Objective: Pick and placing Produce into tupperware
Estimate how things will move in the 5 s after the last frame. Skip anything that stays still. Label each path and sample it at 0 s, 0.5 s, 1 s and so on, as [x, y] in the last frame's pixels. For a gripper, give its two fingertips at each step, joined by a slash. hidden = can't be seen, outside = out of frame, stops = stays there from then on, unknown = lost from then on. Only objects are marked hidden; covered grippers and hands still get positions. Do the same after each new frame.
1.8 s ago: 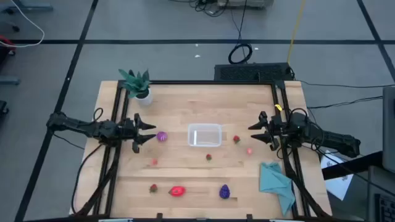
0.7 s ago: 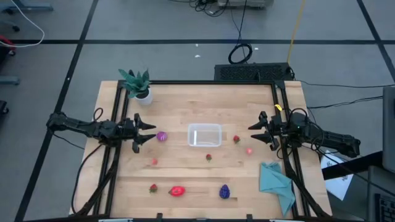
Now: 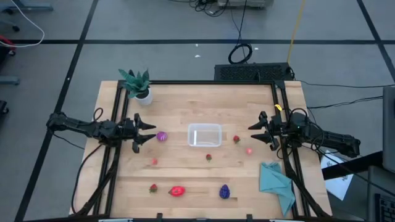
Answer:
robot's left gripper: [157, 128]/[157, 136] [157, 128]/[156, 135] [154, 121]/[154, 128] [140, 109]/[140, 117] [139, 107]/[142, 115] [148, 124]/[152, 132] [151, 131]/[154, 139] [152, 129]/[155, 138] [161, 126]/[165, 138] [156, 129]/[160, 140] [160, 130]/[164, 141]
robot's right gripper: [249, 137]/[247, 130] [250, 134]/[248, 128] [258, 130]/[255, 123] [286, 120]/[281, 110] [261, 103]/[260, 95] [259, 108]/[261, 102] stops

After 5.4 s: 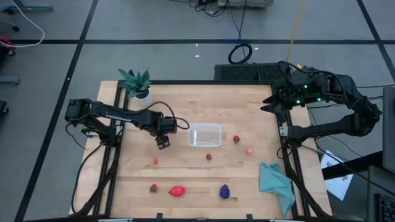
purple toy onion: hidden hidden [162, 136] [162, 136] [162, 136] [162, 136] [164, 135] [174, 131] [190, 130] [197, 134] [197, 135]
robot's left gripper: [160, 128]/[164, 139] [157, 132]/[162, 142] [161, 131]/[165, 142] [161, 132]/[165, 143] [161, 133]/[165, 143] [161, 134]/[164, 142] [162, 134]/[165, 142] [172, 130]/[175, 138] [193, 127]/[195, 135] [197, 131]/[198, 139] [196, 131]/[197, 140]

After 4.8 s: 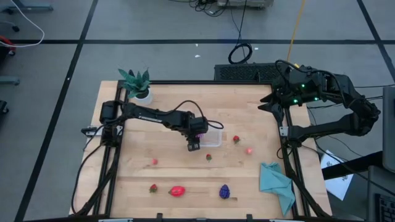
robot's left gripper: [197, 131]/[198, 140] [196, 131]/[197, 140] [196, 131]/[197, 140] [196, 131]/[198, 140] [197, 130]/[198, 141] [197, 122]/[198, 134] [163, 111]/[167, 122] [143, 123]/[149, 132] [140, 141]/[146, 150] [144, 152]/[150, 160] [147, 159]/[153, 169]

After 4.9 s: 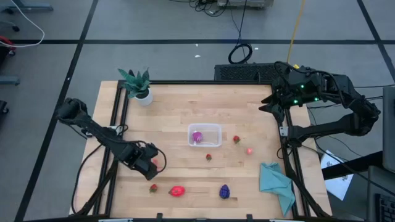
robot's left gripper: [147, 158]/[153, 168] [149, 161]/[155, 170] [150, 159]/[156, 169] [151, 158]/[157, 168] [149, 158]/[156, 168] [152, 159]/[158, 169] [152, 158]/[158, 168] [153, 159]/[157, 165] [154, 160]/[157, 164] [157, 159]/[160, 164] [170, 150]/[172, 156]

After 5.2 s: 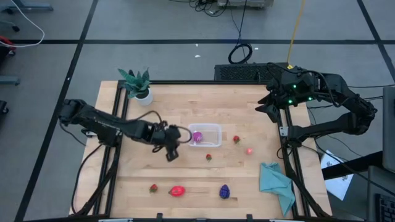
small pink toy fruit: hidden [203, 134] hidden hidden hidden hidden [215, 133] stops
robot's left gripper: [179, 139]/[180, 145] [203, 132]/[204, 137] [206, 133]/[206, 139] [206, 134]/[207, 140] [206, 134]/[207, 140] [208, 132]/[210, 140] [192, 112]/[194, 121] [157, 113]/[162, 122] [148, 135]/[153, 144] [143, 138]/[147, 146] [142, 137]/[146, 146]
robot's right gripper: [255, 109]/[258, 103] [255, 109]/[258, 103] [255, 109]/[257, 102] [255, 109]/[257, 102] [255, 109]/[257, 102] [255, 109]/[257, 102] [255, 109]/[257, 102] [251, 110]/[253, 103] [246, 111]/[249, 105] [243, 117]/[245, 111] [242, 135]/[244, 129]

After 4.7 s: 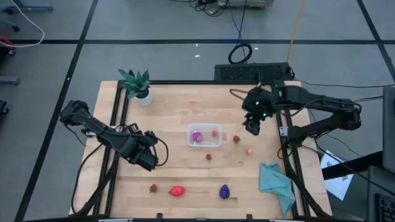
robot's right gripper: [242, 124]/[245, 118] [242, 138]/[244, 133] [243, 138]/[245, 132] [247, 135]/[249, 129] [240, 134]/[243, 128] [237, 135]/[239, 130] stops

